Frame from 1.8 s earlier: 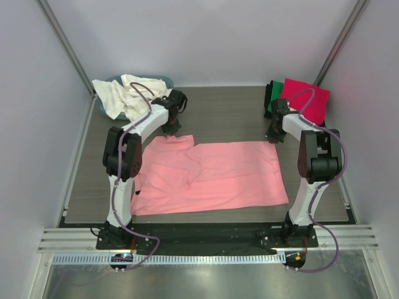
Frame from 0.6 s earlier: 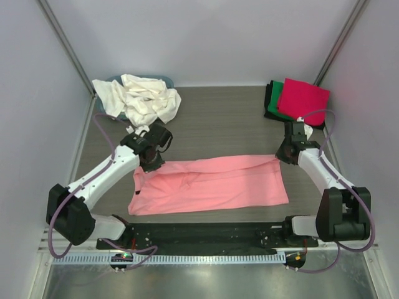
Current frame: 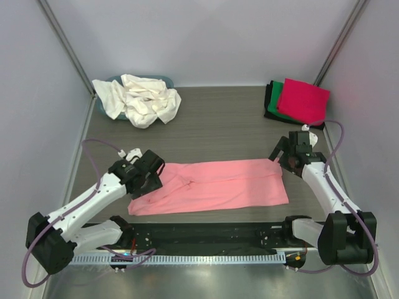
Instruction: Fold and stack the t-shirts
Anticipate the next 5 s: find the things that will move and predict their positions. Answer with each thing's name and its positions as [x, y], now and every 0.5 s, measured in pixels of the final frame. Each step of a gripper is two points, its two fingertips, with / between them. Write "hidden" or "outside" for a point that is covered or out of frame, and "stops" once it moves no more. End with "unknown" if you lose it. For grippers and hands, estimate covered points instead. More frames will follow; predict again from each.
pink t-shirt: [209, 186] [209, 186] [211, 179] [212, 172] [210, 172] [210, 172] [210, 167] [210, 162] stops
robot's left gripper: [142, 193]/[156, 187] [151, 193]/[165, 186] [169, 168]/[182, 163] [191, 130]/[210, 128] [155, 124]/[179, 123] [131, 170]/[155, 169] [131, 169]/[155, 168] [131, 168]/[155, 167] [144, 181]/[166, 176] [158, 208]/[177, 203] [167, 211]/[182, 205]
robot's right gripper: [273, 159]/[292, 170] [246, 163]/[264, 171] [239, 172]/[256, 181] [194, 205]/[212, 209] [199, 150]/[216, 154] [196, 124]/[197, 124] [200, 116]/[201, 117] [198, 101]/[205, 107] [216, 105]/[230, 111] [226, 210]/[241, 213] [224, 217]/[233, 219]

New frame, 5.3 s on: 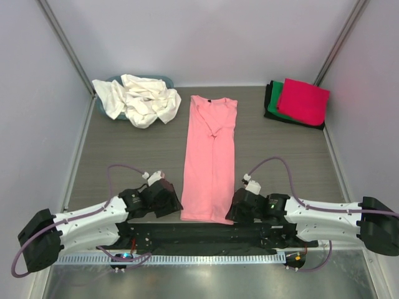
pink t-shirt: [210, 160] [210, 160] [209, 162] [210, 153] [211, 143] [211, 138] stops
robot's left gripper: [171, 211]/[182, 207] [179, 213]/[185, 210] [182, 217]/[182, 217] [186, 184]/[186, 184] [186, 148]/[186, 148] [187, 140]/[187, 140] [183, 134]/[193, 131] [168, 133]/[182, 128] [168, 175]/[181, 169] [174, 176]/[185, 170] [180, 174]/[188, 170]
robot's right gripper: [226, 217]/[233, 219] [226, 218]/[231, 219] [231, 220]/[231, 220] [230, 185]/[230, 185] [237, 154]/[237, 154] [234, 146]/[234, 146] [223, 137]/[239, 139] [222, 133]/[238, 136] [227, 170]/[238, 173] [229, 174]/[233, 176] [230, 176]/[231, 176]

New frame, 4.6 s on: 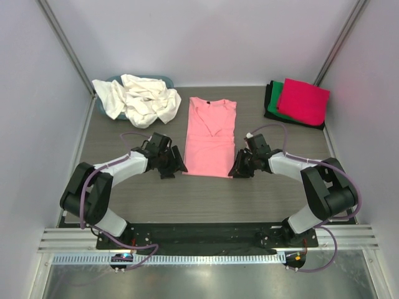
pink t-shirt: [211, 138] [211, 138] [211, 144] [211, 158] [211, 166] [210, 165] [209, 161] [210, 156] [211, 154] [210, 156] [208, 163]
robot's left gripper: [175, 176]/[186, 170] [182, 173]/[187, 170] [186, 178]/[186, 178] [188, 191]/[188, 191] [182, 177]/[183, 177] [178, 161]/[178, 161] [182, 140]/[182, 140] [187, 128]/[187, 128] [182, 124]/[192, 119] [186, 160]/[195, 156] [186, 176]/[192, 173]
robot's right gripper: [229, 175]/[232, 176] [230, 176]/[231, 176] [233, 180]/[233, 180] [241, 187]/[241, 187] [246, 176]/[246, 176] [241, 165]/[241, 165] [239, 150]/[239, 150] [237, 140]/[237, 140] [227, 128]/[242, 134] [215, 170]/[219, 172] [221, 178]/[225, 180]

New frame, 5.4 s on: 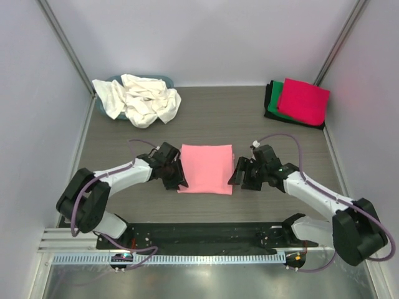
pink t-shirt: [206, 169] [204, 170] [204, 170] [208, 165] [237, 131] [262, 103] [277, 88] [286, 85] [296, 89] [300, 94] [300, 102]
robot's left gripper: [180, 188]/[187, 185] [156, 169]/[174, 166] [130, 173]/[152, 170] [125, 170]/[147, 167] stops
robot's right gripper: [229, 183]/[241, 187] [229, 167]/[246, 172] [221, 154]/[229, 157] [224, 155]/[224, 156] [247, 112]/[248, 112] [268, 86]/[268, 86] [283, 70]/[283, 71] [299, 63]/[300, 63] [305, 69]/[306, 69] [316, 75]/[326, 82] [324, 80]/[340, 92]

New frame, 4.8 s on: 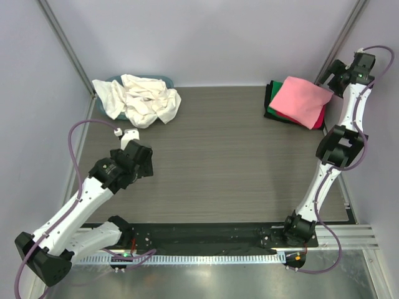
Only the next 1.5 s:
robot's right gripper: [320, 82]/[335, 92] [316, 63]/[331, 77] [201, 158]/[221, 153] [207, 196]/[226, 190]

